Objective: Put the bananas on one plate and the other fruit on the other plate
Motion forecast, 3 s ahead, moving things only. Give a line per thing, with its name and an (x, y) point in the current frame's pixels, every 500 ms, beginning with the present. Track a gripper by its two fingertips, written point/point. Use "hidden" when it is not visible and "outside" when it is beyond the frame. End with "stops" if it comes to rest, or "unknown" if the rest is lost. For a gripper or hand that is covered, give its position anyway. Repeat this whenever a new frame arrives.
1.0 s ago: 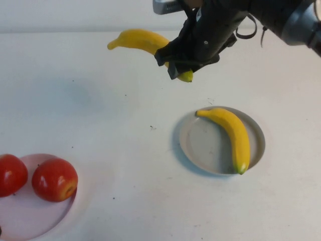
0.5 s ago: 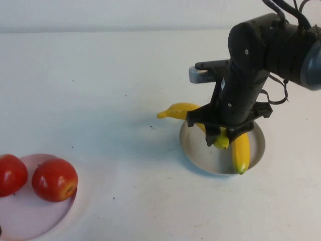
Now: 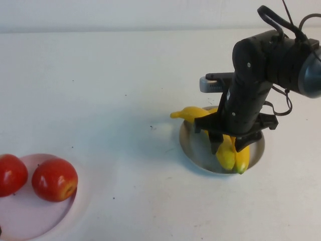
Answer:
robot's right gripper: (216, 148)/(236, 147) (214, 140)/(228, 140) (266, 138)/(266, 138) (294, 162)/(294, 162) outside outside outside

